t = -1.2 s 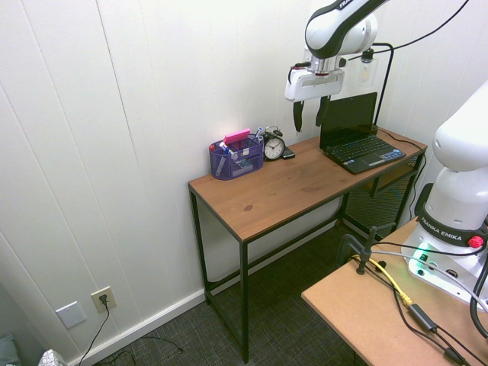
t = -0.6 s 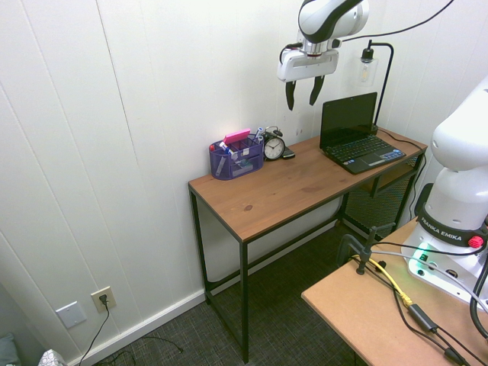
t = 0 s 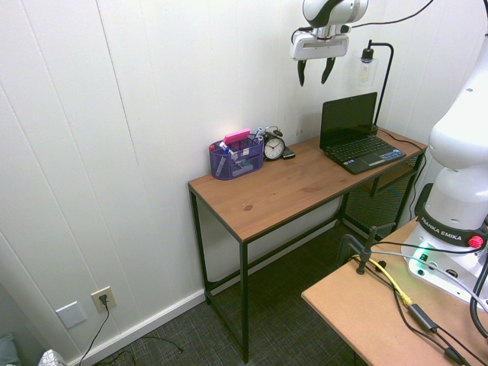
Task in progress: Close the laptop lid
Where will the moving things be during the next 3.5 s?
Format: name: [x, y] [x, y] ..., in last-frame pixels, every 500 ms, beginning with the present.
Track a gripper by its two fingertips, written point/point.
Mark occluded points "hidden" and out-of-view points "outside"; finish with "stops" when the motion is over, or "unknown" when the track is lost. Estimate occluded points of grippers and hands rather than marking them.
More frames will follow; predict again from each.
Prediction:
black laptop: [359, 134] [359, 134] [359, 134] [359, 134] [359, 134] [361, 136] [362, 142] [364, 152]
robot gripper: [302, 86]/[323, 84] [316, 86]/[337, 86] [326, 91]/[346, 92] [332, 100]/[347, 101] [336, 106]/[343, 106] [343, 114]/[347, 114] [355, 126]/[358, 126] [361, 145]/[364, 145]

